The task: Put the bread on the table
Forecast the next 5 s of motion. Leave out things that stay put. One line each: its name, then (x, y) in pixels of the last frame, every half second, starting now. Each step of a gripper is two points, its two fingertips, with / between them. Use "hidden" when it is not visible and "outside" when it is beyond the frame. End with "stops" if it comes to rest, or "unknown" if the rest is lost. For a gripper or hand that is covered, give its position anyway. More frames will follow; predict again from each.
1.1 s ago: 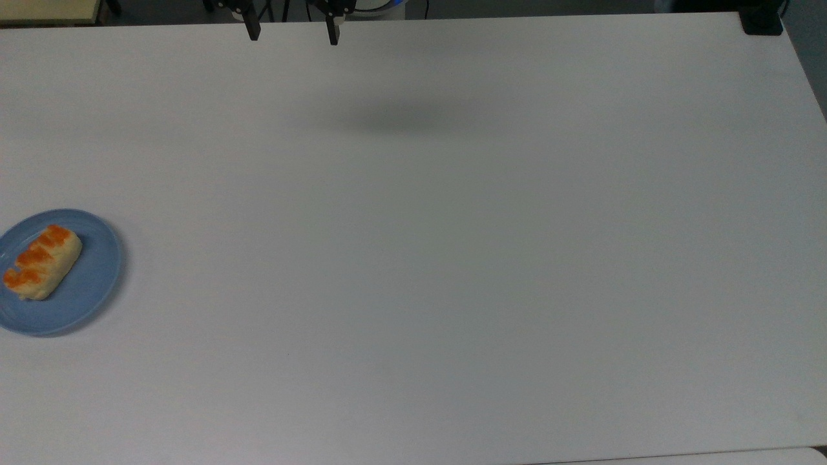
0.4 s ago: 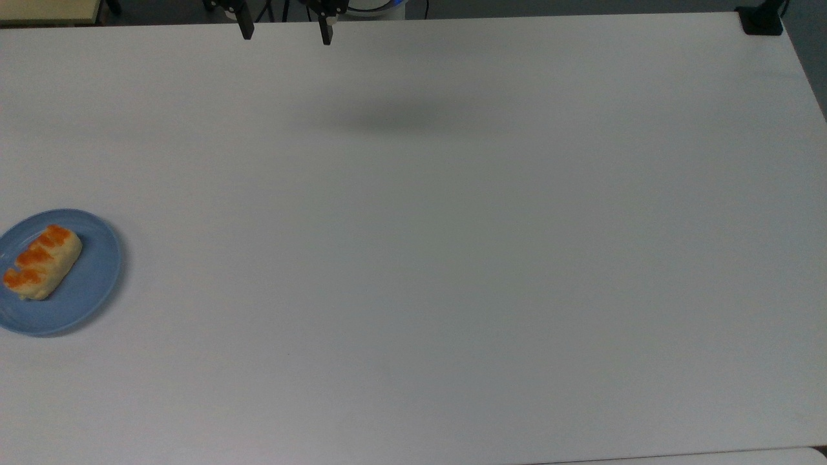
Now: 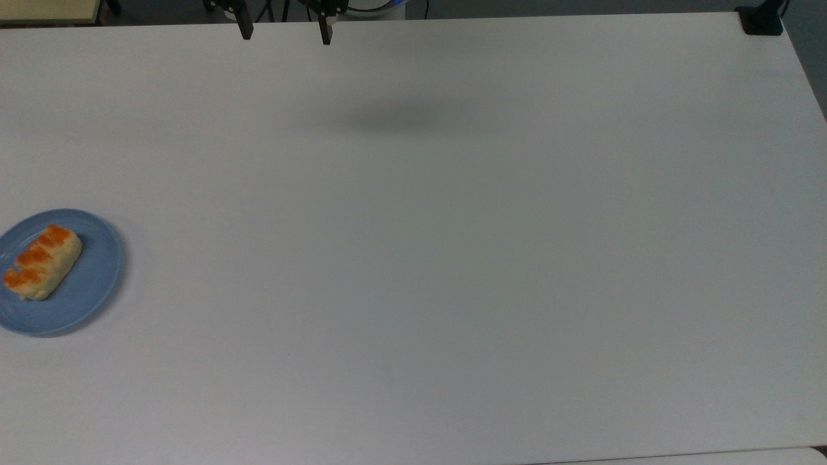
black robot gripper: (247, 37)/(327, 44) (243, 37)/(323, 44) (241, 37)/(321, 44) (237, 37)/(317, 44) (220, 42)/(298, 52) (168, 65)/(241, 80) (104, 124)/(168, 148) (52, 179)/(105, 208) (38, 216)/(85, 247) (41, 229)/(82, 258) (46, 242)/(69, 262)

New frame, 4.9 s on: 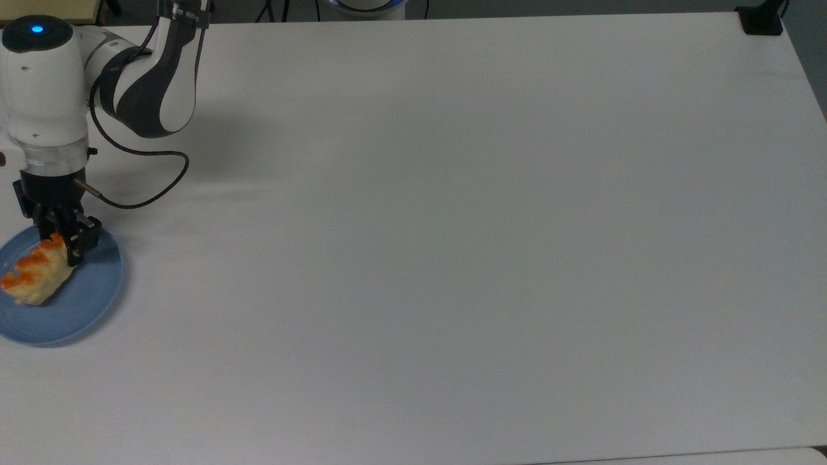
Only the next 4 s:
golden bread loaf: (40, 270) (23, 263) (81, 249) (223, 229) (312, 220) stops
black robot gripper: (49, 244)/(72, 264) (30, 234)/(54, 255) (80, 221)/(107, 238) (209, 207)/(242, 214) (292, 202)/(326, 202) (298, 212)/(330, 209) (285, 214)/(340, 210) (267, 203)/(333, 209) (227, 107)/(299, 126)

